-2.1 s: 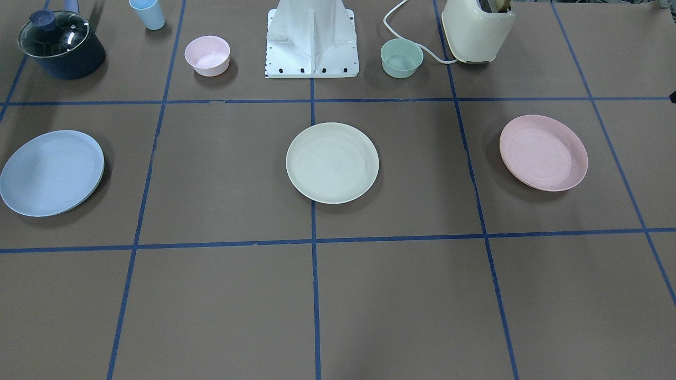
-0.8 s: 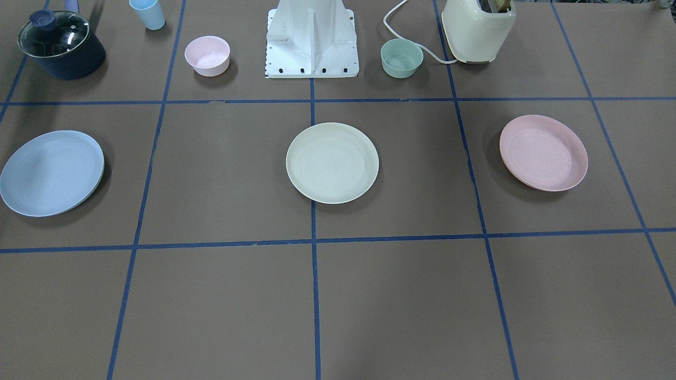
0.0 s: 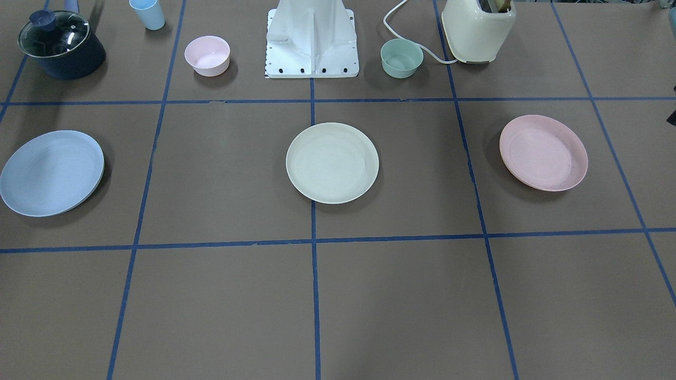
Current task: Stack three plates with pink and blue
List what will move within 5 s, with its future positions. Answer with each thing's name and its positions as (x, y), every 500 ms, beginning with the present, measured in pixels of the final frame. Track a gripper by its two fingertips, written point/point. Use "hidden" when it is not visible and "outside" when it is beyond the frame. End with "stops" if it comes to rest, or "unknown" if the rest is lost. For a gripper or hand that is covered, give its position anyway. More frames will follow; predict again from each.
pink plate: (543, 153) (543, 153) (543, 153) (542, 153) (538, 154) (515, 153) (486, 151) (457, 150) (387, 154) (335, 158) (334, 159)
robot's left gripper: outside/(675, 125) (660, 176)/(618, 165) (623, 179)/(587, 170) (602, 176)/(569, 167) (585, 175)/(573, 171) (574, 169)/(572, 169) (565, 160)/(563, 159) (515, 159)/(514, 158) (411, 164)/(410, 164) (383, 162)/(381, 162) (386, 161)/(374, 158)

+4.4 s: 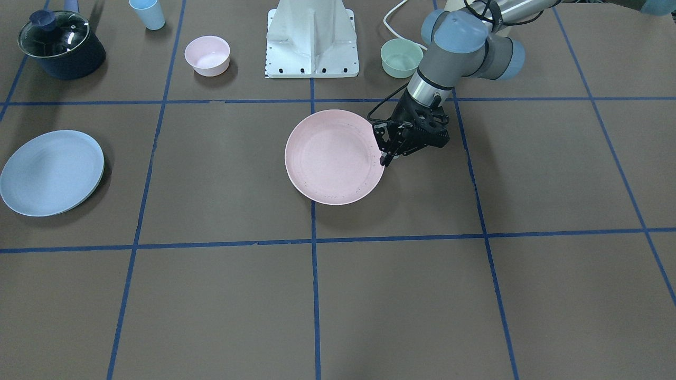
blue plate: (52, 173) (52, 173) (52, 173) (52, 173) (52, 173) (52, 173) (62, 174) (73, 175) (84, 176) (151, 172) (229, 167)
robot's left gripper: (385, 164)/(384, 163) (380, 160)/(378, 160) (434, 158)/(402, 144) (606, 155)/(562, 135) (675, 152)/(628, 130) outside/(632, 129) outside/(632, 130) outside/(632, 133) outside/(640, 137) outside outside
robot's right gripper: outside outside outside outside outside (20, 164)/outside (23, 169)/outside (17, 174)/(14, 175) (37, 177)/(35, 177) (80, 202)/(79, 202) (187, 171)/(185, 171)

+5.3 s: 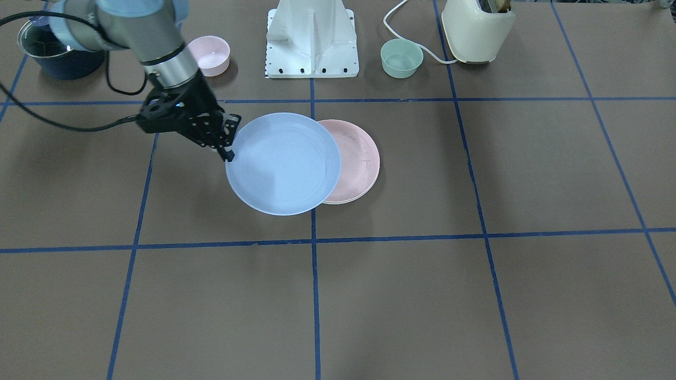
blue plate: (283, 164) (329, 156) (334, 157) stops
robot's right gripper: (258, 150)/(256, 150) (291, 147)/(289, 148) (295, 149)/(290, 149) (301, 146)/(267, 148) (232, 172)/(187, 178) (86, 192)/(31, 204) outside outside outside stops

